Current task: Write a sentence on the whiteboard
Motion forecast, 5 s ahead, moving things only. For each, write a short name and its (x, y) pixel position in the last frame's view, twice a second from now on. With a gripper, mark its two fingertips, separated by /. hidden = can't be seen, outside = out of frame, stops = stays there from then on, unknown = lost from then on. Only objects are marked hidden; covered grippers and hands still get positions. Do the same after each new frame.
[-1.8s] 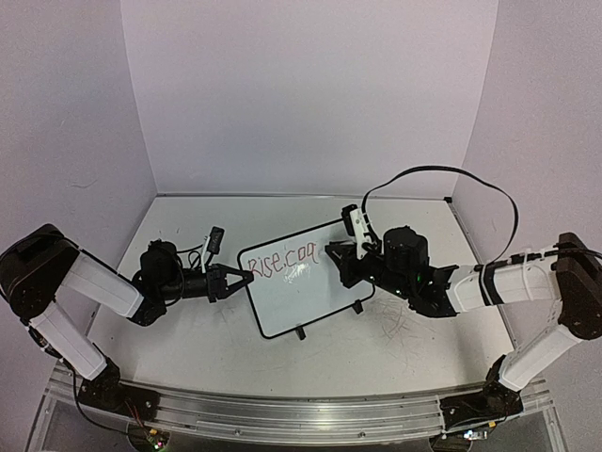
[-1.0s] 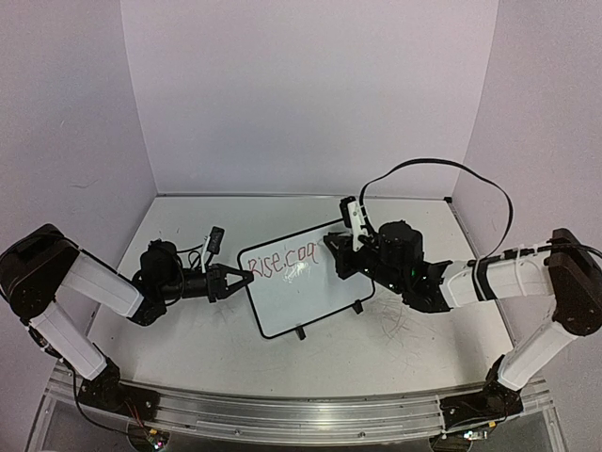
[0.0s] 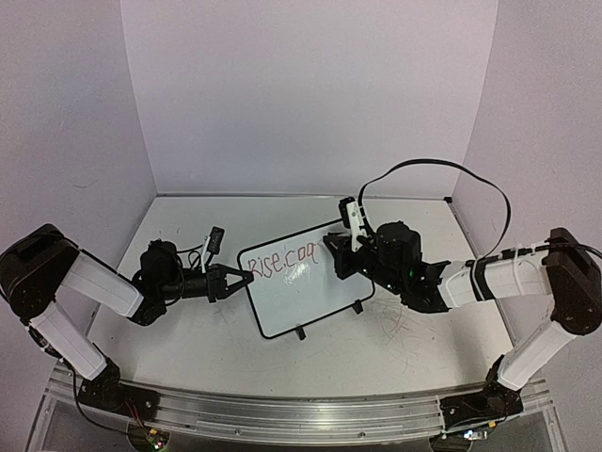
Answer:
robot's right gripper: (326, 238)/(329, 236) (326, 238)/(329, 236) (326, 237)/(329, 236) (326, 237)/(329, 236) (325, 236)/(328, 235) (326, 242)/(328, 241) (331, 241)/(334, 240) (333, 233)/(336, 232) (333, 238)/(335, 237) (341, 238)/(344, 237) (335, 238)/(338, 237)

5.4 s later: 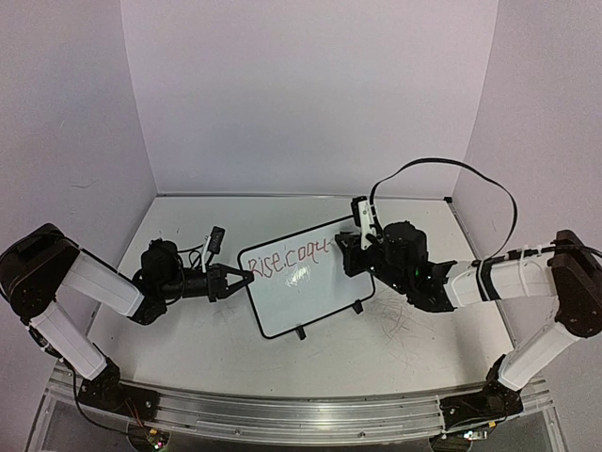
red whiteboard marker: (336, 239) (334, 235) (334, 236) (341, 235) (343, 234) (341, 232) (342, 234) (345, 240) (344, 236) (354, 231) (361, 238)
robot's right gripper: (338, 236)/(341, 235) (339, 228)/(342, 227) (336, 234)/(339, 234) (348, 233)/(350, 233) (343, 233)/(346, 233) (342, 229)/(345, 228) (344, 229)/(347, 228) (347, 239)/(350, 238) (347, 233)/(350, 232) (353, 226)/(356, 226) (362, 236)/(365, 235)

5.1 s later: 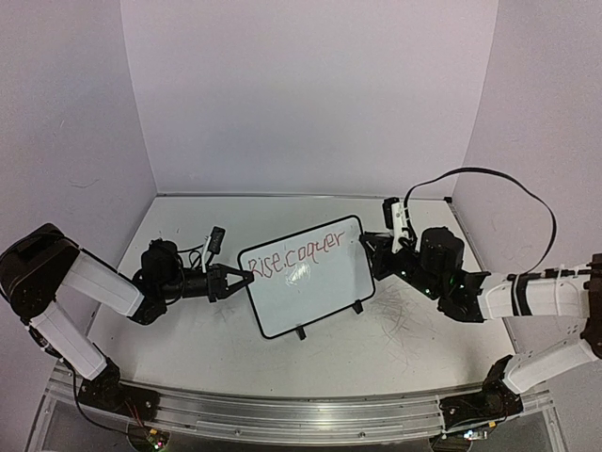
red whiteboard marker: (362, 239) (352, 250) (322, 259) (284, 287) (278, 284) (276, 281) (275, 283) (274, 285) (275, 292) (277, 300) (274, 304)
robot's right gripper: (361, 237)/(364, 236) (350, 247)/(353, 246) (324, 255)/(326, 253) (273, 294)/(276, 292) (275, 281)/(277, 279) (274, 279)/(277, 277) (273, 280)/(276, 278) (272, 284)/(274, 282) (273, 288)/(275, 286) (275, 298)/(277, 296) (272, 310)/(275, 308)

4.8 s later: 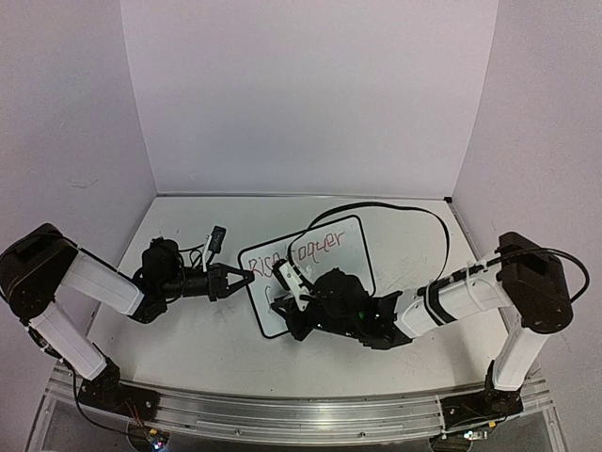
red whiteboard marker: (276, 306) (273, 302) (270, 297) (270, 292) (290, 278) (281, 291) stops
robot's right gripper: (273, 306)/(276, 303) (273, 308)/(275, 306) (268, 292)/(271, 290) (269, 290)/(271, 288) (292, 278)/(295, 276) (276, 294)/(278, 292) (280, 290)/(282, 288) stops

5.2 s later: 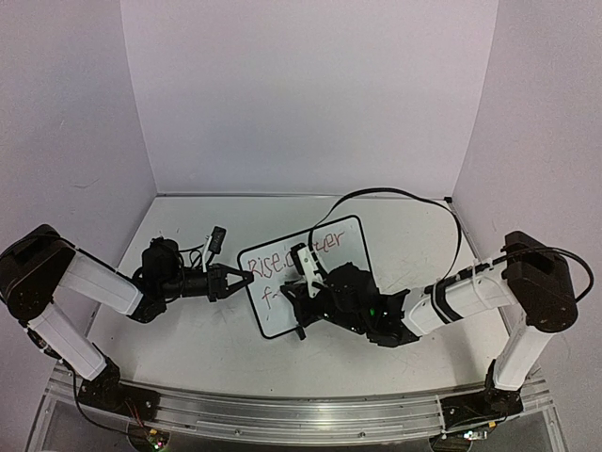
robot's right gripper: (284, 286)/(287, 285) (284, 286)/(287, 284) (284, 283)/(286, 281) (282, 280)/(285, 278) (281, 281)/(284, 280) (280, 286)/(282, 285) (283, 292)/(285, 291) (290, 286)/(293, 285) (294, 277)/(297, 275) (292, 280)/(295, 278) (289, 283)/(292, 281)

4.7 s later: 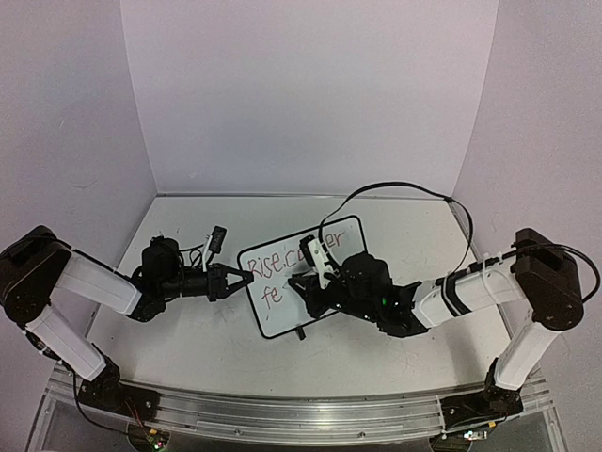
robot's right gripper: (291, 280)/(294, 278) (289, 284)/(292, 282) (290, 287)/(293, 285) (292, 289)/(294, 288) (293, 286)/(295, 284) (292, 280)/(294, 278) (292, 278)/(294, 276) (293, 280)/(296, 279) (298, 286)/(300, 284) (302, 274)/(305, 272) (297, 276)/(300, 274)

